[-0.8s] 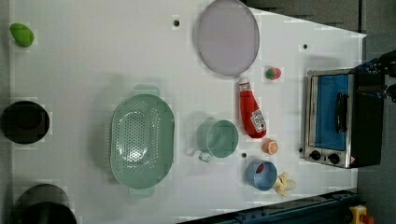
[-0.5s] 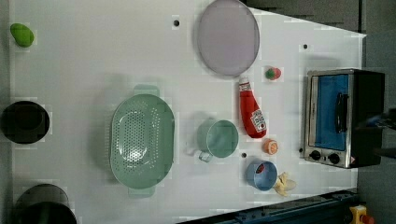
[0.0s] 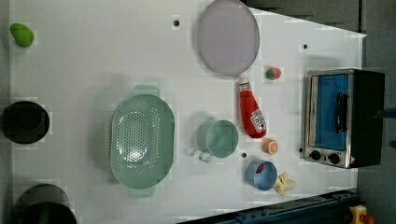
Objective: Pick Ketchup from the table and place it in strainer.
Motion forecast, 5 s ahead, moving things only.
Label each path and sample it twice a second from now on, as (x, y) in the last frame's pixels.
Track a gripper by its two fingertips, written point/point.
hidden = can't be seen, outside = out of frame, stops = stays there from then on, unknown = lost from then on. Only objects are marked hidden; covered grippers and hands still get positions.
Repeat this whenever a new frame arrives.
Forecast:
red ketchup bottle: (251, 111) (251, 111) (251, 111) (251, 111) (259, 111) (269, 110) (278, 110) (299, 110) (304, 113) (248, 119) (186, 134)
black robot gripper: (374, 114)/(394, 126) (298, 111)/(319, 126) (280, 113)/(298, 121) (263, 114)/(277, 117) (261, 117)/(275, 118) (262, 120)/(278, 121) (264, 123)/(281, 124) (280, 127)/(301, 128) (282, 133)/(306, 136) (225, 139)/(246, 144) (161, 152)/(183, 154)

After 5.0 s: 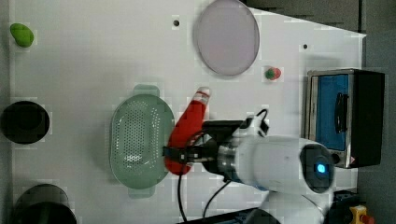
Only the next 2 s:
red ketchup bottle: (187, 134) (167, 137) (150, 140) (141, 141) (138, 140)
black robot gripper: (163, 152)/(185, 154) (142, 153)/(164, 154) (135, 150)/(157, 152) (171, 130)/(198, 139) (204, 112)/(235, 127)

